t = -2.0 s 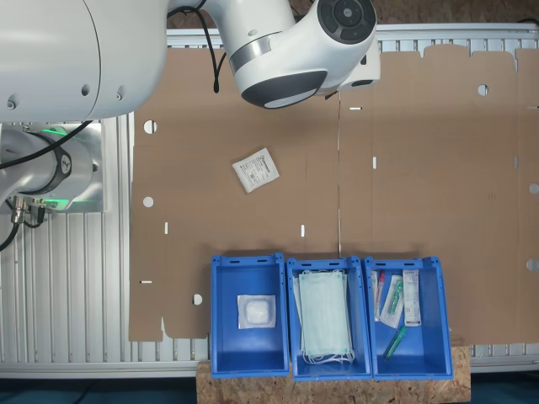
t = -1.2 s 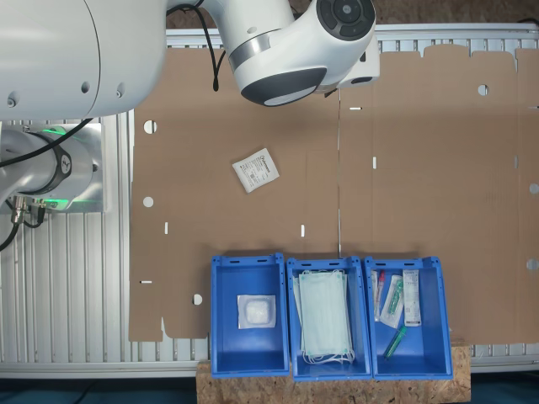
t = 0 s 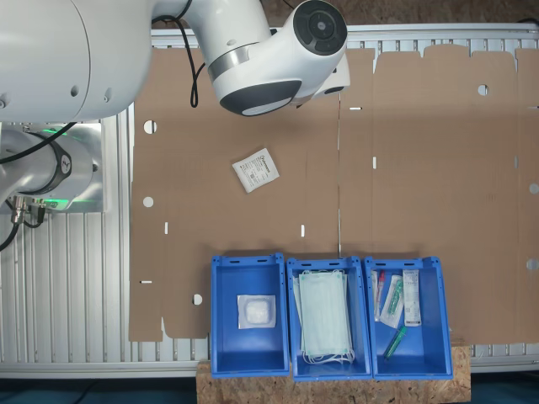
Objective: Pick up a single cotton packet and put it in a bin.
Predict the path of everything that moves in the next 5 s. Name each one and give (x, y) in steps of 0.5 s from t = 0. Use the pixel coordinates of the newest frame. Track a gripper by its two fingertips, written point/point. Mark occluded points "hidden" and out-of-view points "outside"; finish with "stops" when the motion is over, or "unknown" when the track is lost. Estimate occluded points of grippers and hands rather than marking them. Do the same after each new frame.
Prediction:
gripper: (299, 104)/(260, 110) (277, 120)/(238, 131) (270, 143)/(233, 155) (277, 155)/(242, 168) (277, 160)/(243, 175) (274, 164)/(242, 179) stops

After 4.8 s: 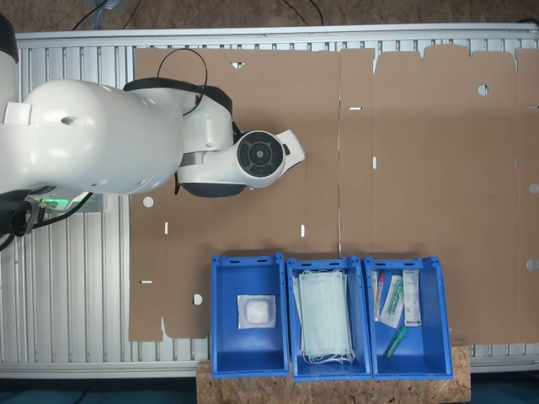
gripper: (273, 165)/(242, 182) (270, 165)/(239, 182) (270, 165)/(239, 182) (268, 166)/(241, 181) (259, 171)/(250, 176) (256, 172)/(252, 174) (256, 172)/(252, 174) (259, 172)/(254, 174) (270, 173)/(266, 176) (274, 196)/(269, 198) (263, 234)/(258, 235)

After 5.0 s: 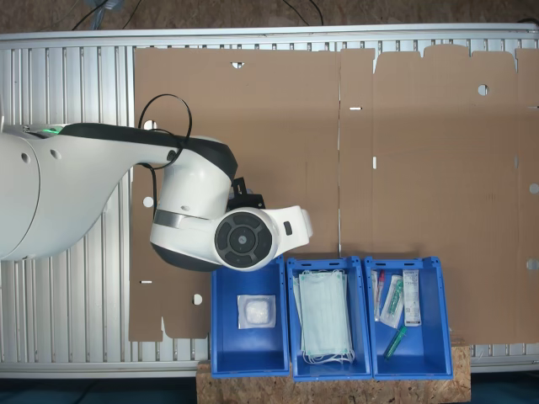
gripper: (263, 234)/(258, 235) (259, 277)/(254, 279) (257, 303)/(251, 304) (255, 305)/(250, 307) (255, 305)/(250, 307) (255, 305)/(250, 307) (261, 303)/(244, 308) (272, 300)/(233, 311) stops

